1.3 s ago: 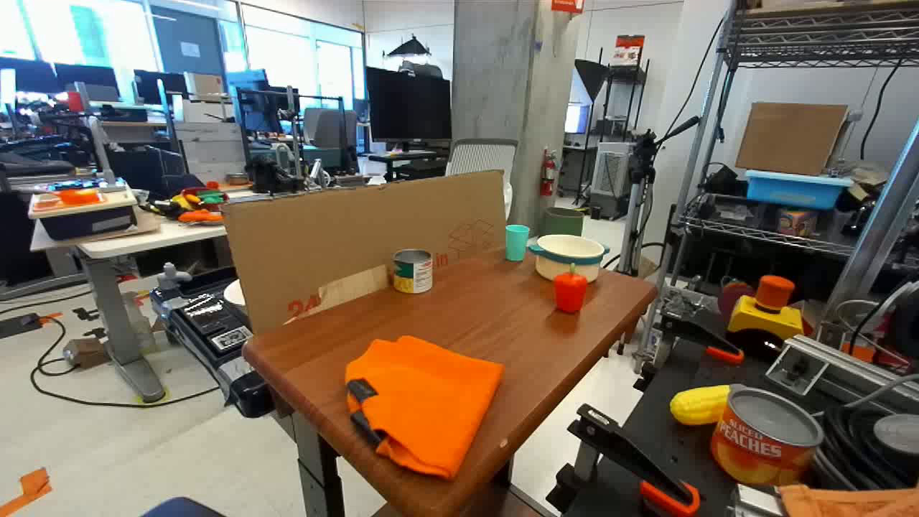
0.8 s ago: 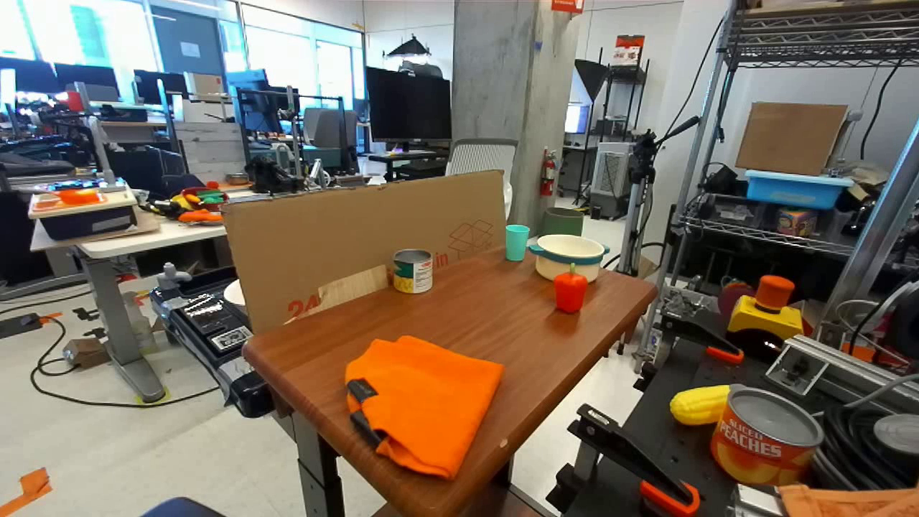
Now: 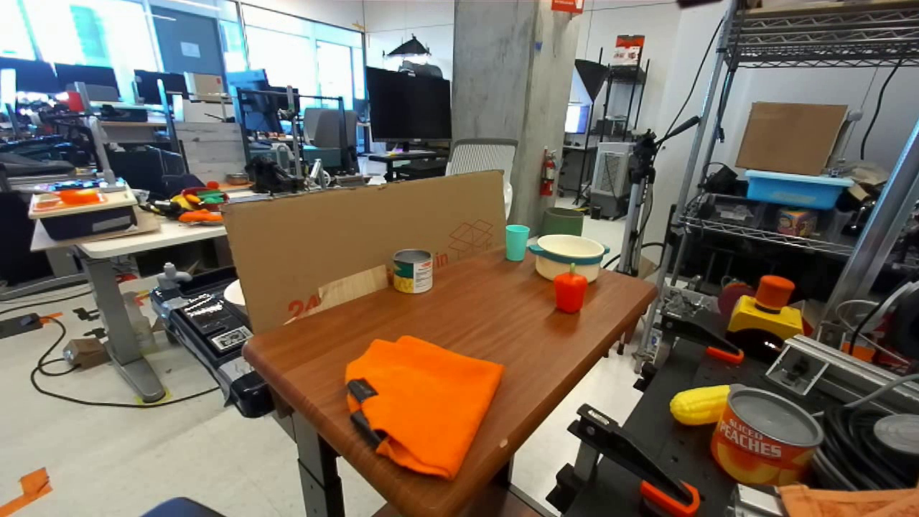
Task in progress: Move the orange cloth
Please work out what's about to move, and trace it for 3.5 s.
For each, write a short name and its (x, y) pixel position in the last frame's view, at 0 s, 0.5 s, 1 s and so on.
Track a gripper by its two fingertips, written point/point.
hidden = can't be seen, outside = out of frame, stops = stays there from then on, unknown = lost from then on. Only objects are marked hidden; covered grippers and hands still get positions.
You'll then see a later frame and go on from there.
orange cloth: (425, 402) (425, 402) (425, 402) (425, 402) (426, 401) (443, 383) (468, 350) (485, 326)
gripper: outside (533, 166)/(464, 171) (460, 254)/(399, 290) (453, 313)/(401, 366) (455, 350)/(407, 407) (467, 351)/(425, 407) (502, 304)/(465, 344) (521, 286)/(484, 320)

